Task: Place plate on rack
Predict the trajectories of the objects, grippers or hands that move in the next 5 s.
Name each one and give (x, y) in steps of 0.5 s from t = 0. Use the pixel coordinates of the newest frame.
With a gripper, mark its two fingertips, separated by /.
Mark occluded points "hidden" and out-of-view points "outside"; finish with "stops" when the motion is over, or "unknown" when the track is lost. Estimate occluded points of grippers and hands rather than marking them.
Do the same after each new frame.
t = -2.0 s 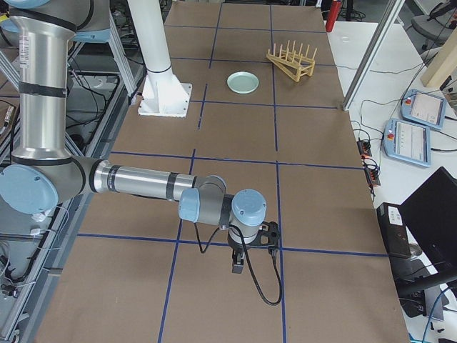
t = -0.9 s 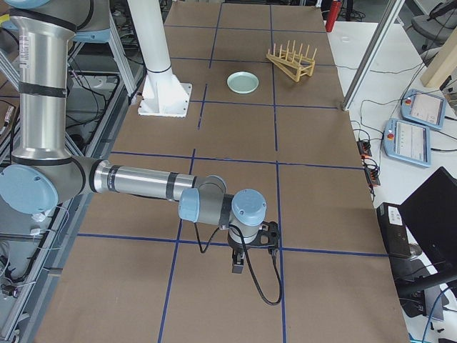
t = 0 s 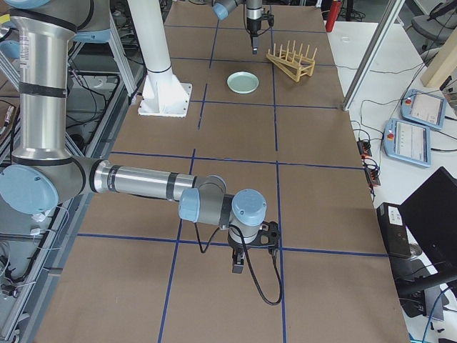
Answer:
pale green plate: (243, 83) (243, 83) (243, 83) (243, 83) (243, 83) (243, 83) (243, 82) (250, 62) (257, 41) (264, 28) (271, 16)
robot's left gripper: (252, 50)/(253, 57) (244, 70)/(245, 79) (240, 82)/(242, 92) (241, 86)/(242, 96) (242, 89)/(244, 97) (243, 91)/(244, 97) (243, 94)/(243, 94) (245, 84)/(245, 84) (258, 49)/(258, 49) (278, 5)/(278, 5) outside

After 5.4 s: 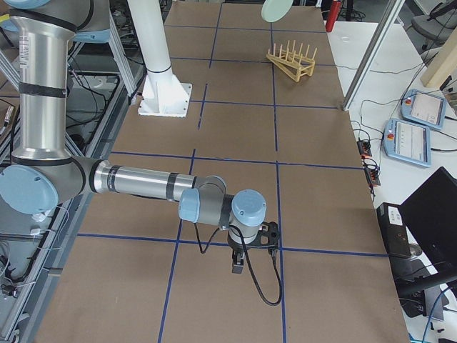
pale green plate: (277, 5) (292, 9) (305, 13) (307, 24) (309, 33) (309, 35) (310, 37) (309, 39) (308, 41) (307, 45) (306, 49)
robot's left gripper: outside outside (310, 3)/(310, 2) (311, 18)/(311, 17) (310, 24)/(310, 23) (310, 27)/(310, 26) (311, 29)/(311, 28) (311, 31)/(311, 30) (310, 34)/(310, 33) (309, 35)/(311, 33) (305, 37)/(311, 28)

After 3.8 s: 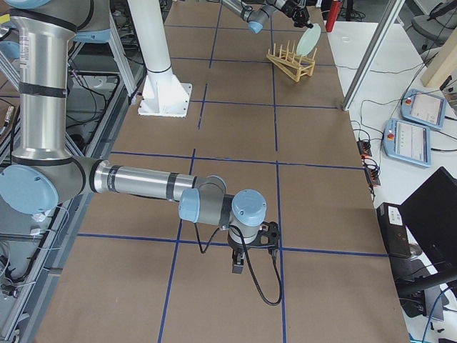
pale green plate: (308, 40) (308, 44) (307, 47) (306, 51) stops
robot's left gripper: (310, 33)/(310, 32) (310, 34)/(310, 34) (307, 37)/(311, 30) (305, 37)/(311, 28) (305, 37)/(311, 28) (299, 34)/(300, 32) (287, 23)/(286, 27) (281, 9)/(278, 17) (276, 1)/(271, 9) outside/(265, 2) outside/(259, 4)

